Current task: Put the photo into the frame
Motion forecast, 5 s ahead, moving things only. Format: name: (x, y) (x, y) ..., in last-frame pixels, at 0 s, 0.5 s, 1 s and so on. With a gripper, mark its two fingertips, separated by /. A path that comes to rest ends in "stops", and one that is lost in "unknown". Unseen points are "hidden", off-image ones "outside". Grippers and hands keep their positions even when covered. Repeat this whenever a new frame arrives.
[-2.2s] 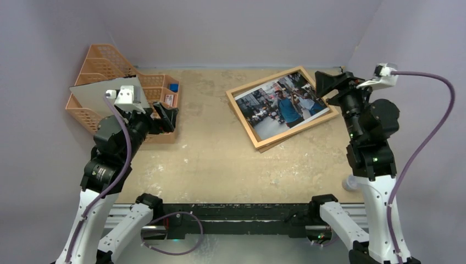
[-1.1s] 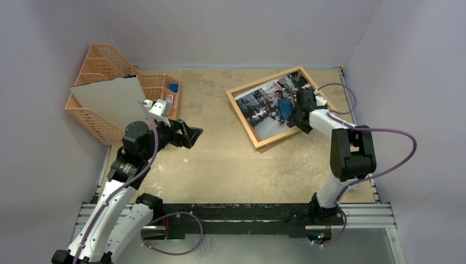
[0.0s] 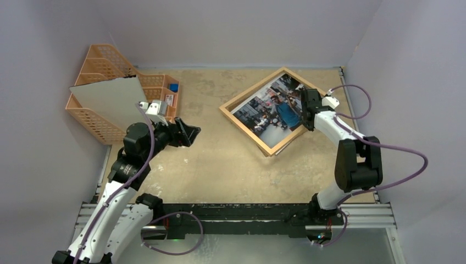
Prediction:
wooden picture frame: (275, 108) (264, 115) (252, 121) (243, 127) (243, 127) (244, 128) (243, 128) (243, 127) (244, 122) (245, 116) (247, 111)
robot's left gripper: (183, 125)/(199, 128) (188, 131)/(204, 130) (194, 141)/(209, 135) (202, 135)/(217, 132) (249, 151)/(267, 156) (265, 158)/(281, 166) (273, 161)/(281, 166) (266, 163)/(271, 165) (266, 159)/(270, 161) (261, 135)/(265, 136) (256, 125)/(260, 126)
robot's right gripper: (306, 122)/(309, 125) (299, 124)/(301, 127) (284, 130)/(287, 132) (278, 129)/(282, 131) (278, 129)/(281, 130) (279, 131)/(282, 133) (279, 132)/(282, 134) (276, 133)/(280, 135) (272, 120)/(283, 127) (269, 102)/(277, 109) (263, 96)/(264, 100)

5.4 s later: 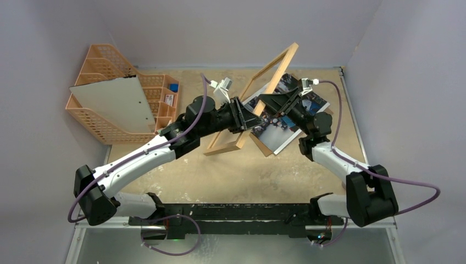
wooden picture frame: (249, 106) (262, 96) (280, 85) (289, 109) (267, 130) (246, 134) (236, 147) stops
printed street photo: (280, 111) (280, 111) (280, 111) (280, 111) (279, 111) (278, 114) (276, 120) stops
robot's left gripper: (261, 121)/(264, 120) (260, 121)/(269, 119) (228, 108)/(245, 112) (199, 106)/(221, 108) (187, 110)/(210, 110) (178, 113)/(202, 112) (173, 117)/(196, 114) (172, 120)/(196, 118) (173, 122)/(197, 119) (184, 138)/(207, 136) (185, 148)/(207, 144)
robot's right gripper: (259, 95)/(257, 97) (255, 93)/(255, 94) (258, 81)/(259, 82) (264, 104)/(266, 106) (234, 125)/(237, 127) (205, 128)/(208, 130) (191, 149)/(195, 150) (188, 148)/(197, 152) (202, 126)/(213, 130) (257, 132)/(268, 136) (269, 146)/(278, 149)

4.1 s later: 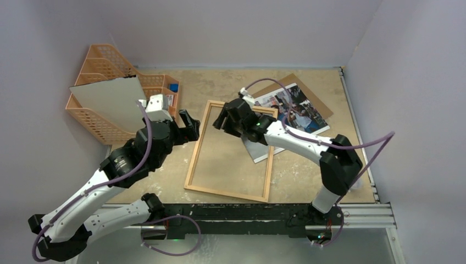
wooden picture frame: (234, 150) (234, 150) (232, 148) (229, 145) (224, 143) (220, 143) stops
robot's left gripper: (175, 124)/(198, 121) (186, 143)/(209, 140) (187, 149)/(208, 144) (189, 149)/(210, 144) (190, 147)/(211, 143) (194, 147)/(215, 143) (212, 144)/(231, 144) (222, 146)/(239, 148) (227, 142)/(244, 145) stops
robot's right gripper: (216, 123)/(227, 128) (263, 140)/(272, 143) (270, 147)/(277, 149) (271, 144)/(274, 145) (261, 139)/(263, 139) (251, 135)/(263, 136) (309, 105)/(319, 112) (328, 114)/(336, 124) (331, 118)/(337, 127) (327, 115)/(331, 121) (322, 116)/(324, 120)

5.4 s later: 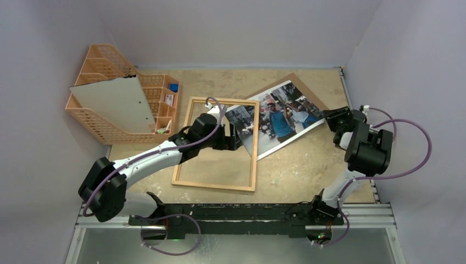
clear plastic sheet: (280, 114) (280, 114) (280, 114) (280, 114) (280, 114) (280, 114) (280, 114) (284, 111) (294, 106) (309, 102) (313, 104)
robot's left gripper: (225, 141)/(242, 143) (226, 141)/(243, 143) (257, 122)/(272, 126) (279, 128)/(292, 132) (280, 127)/(292, 132) (281, 126)/(293, 131) (281, 126)/(293, 132) (276, 129)/(290, 134) (270, 119)/(285, 124) (252, 112)/(271, 116) (244, 106)/(263, 109)
robot's right gripper: (324, 111)/(326, 116) (329, 112)/(332, 120) (332, 111)/(335, 118) (331, 110)/(333, 116) (329, 104)/(331, 109) (327, 104)/(329, 108) (326, 101)/(327, 103) (330, 94)/(330, 94) (355, 70)/(355, 70) (375, 41)/(375, 41) (354, 48)/(354, 48)

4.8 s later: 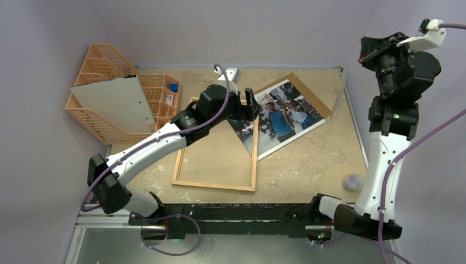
clear plastic sheet: (317, 101) (304, 111) (292, 104) (289, 82) (283, 68) (278, 64) (274, 72) (275, 76) (276, 74) stops
robot's left gripper: (242, 104)/(261, 107) (248, 111)/(264, 115) (227, 96)/(243, 105) (220, 84)/(235, 93) (224, 64)/(233, 77) (232, 56)/(236, 71) (244, 71)/(239, 83) (251, 83)/(248, 91) (248, 86)/(247, 91) (242, 86)/(240, 92) (239, 81)/(239, 82)
robot's right gripper: (366, 38)/(366, 38) (332, 64)/(332, 64) (321, 55)/(321, 55) (325, 27)/(325, 27) (323, 17)/(323, 17) (324, 16)/(324, 16) (325, 19)/(325, 19) (325, 19)/(325, 19) (322, 23)/(322, 23) (325, 18)/(325, 18) (320, 30)/(322, 26)

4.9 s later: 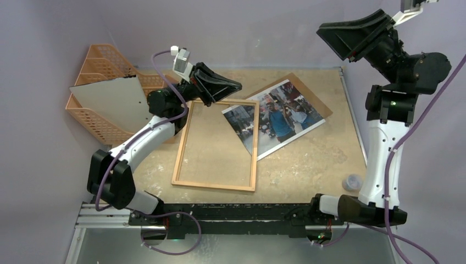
clear plastic sheet: (277, 71) (272, 73) (267, 74) (267, 74) (258, 87) (247, 104) (231, 116) (225, 123) (224, 123) (220, 124) (216, 130)
robot's left gripper: (240, 84)/(240, 85) (233, 57)/(233, 58) (225, 40)/(225, 40) (225, 43)/(225, 44) (217, 41)/(223, 47) (187, 99)/(205, 96) (172, 136)/(190, 130) (174, 150)/(190, 143) (185, 151)/(193, 148) (172, 142)/(186, 135) (159, 142)/(174, 133)
robot's right gripper: (321, 28)/(323, 24) (311, 52)/(315, 43) (310, 70)/(313, 61) (310, 63)/(311, 62) (308, 63)/(308, 63) (294, 83)/(294, 83) (260, 100)/(260, 100) (246, 107)/(246, 107) (244, 105)/(244, 105) (233, 108)/(233, 108) (227, 110)/(227, 110)

